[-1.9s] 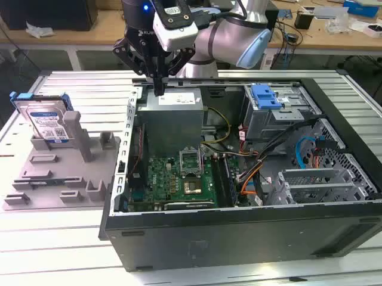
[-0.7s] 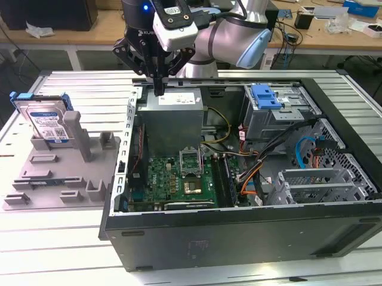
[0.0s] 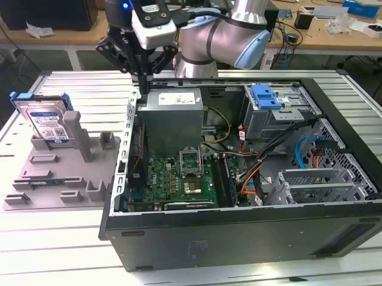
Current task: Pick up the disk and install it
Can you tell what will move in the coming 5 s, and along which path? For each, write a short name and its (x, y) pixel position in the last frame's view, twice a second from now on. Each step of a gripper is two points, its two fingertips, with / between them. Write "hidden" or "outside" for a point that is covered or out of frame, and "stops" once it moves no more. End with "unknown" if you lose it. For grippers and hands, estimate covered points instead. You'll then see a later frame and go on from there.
gripper: (146, 92)/(145, 92) (131, 87)/(130, 87) (119, 83)/(118, 83) (103, 81)/(103, 81) (86, 80)/(86, 80) (76, 78)/(76, 78) (68, 76)/(67, 76) (58, 75)/(58, 75) (50, 73)/(50, 73) (40, 72)/(39, 72) (28, 71)/(28, 71)

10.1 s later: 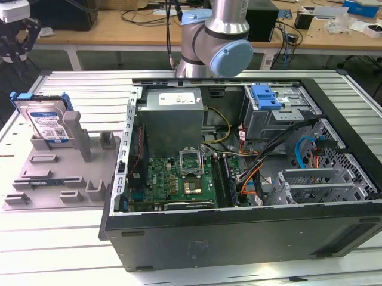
gripper: (23, 73)/(22, 73) (22, 73)/(22, 73) (26, 72)/(17, 74) (30, 70)/(10, 76) (30, 70)/(10, 77) (29, 70)/(10, 77) (28, 70)/(10, 78) (27, 70)/(11, 79) (26, 70)/(12, 80) stops

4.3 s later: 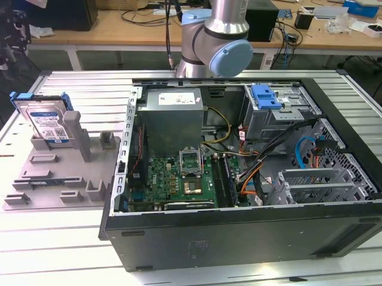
gripper: (25, 71)/(13, 80) (25, 71)/(15, 81) (24, 72)/(16, 82) (23, 72)/(17, 82) (23, 72)/(17, 82) (23, 72)/(17, 82) (24, 72)/(16, 82) (24, 74)/(17, 84) (25, 76)/(17, 85) (25, 77)/(17, 87) (24, 80)/(16, 90)

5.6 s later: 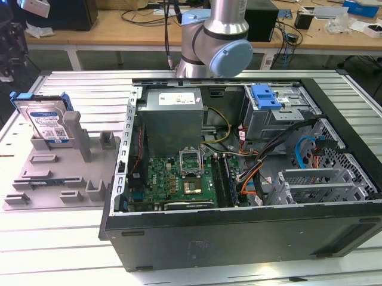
gripper: (25, 82)/(17, 92) (27, 85)/(19, 95) (28, 87)/(20, 97) (28, 89)/(21, 99) (29, 91)/(22, 101) (30, 93)/(23, 103) (31, 95)/(24, 105) (32, 97)/(25, 107) (33, 98)/(26, 109) (34, 100)/(27, 110) (34, 101)/(27, 111)

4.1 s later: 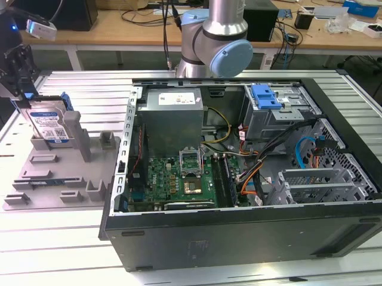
gripper: (33, 98)/(26, 109) (34, 100)/(27, 110) (34, 101)/(27, 112) (35, 102)/(28, 113) (36, 103)/(29, 113) (36, 103)/(29, 114) stops

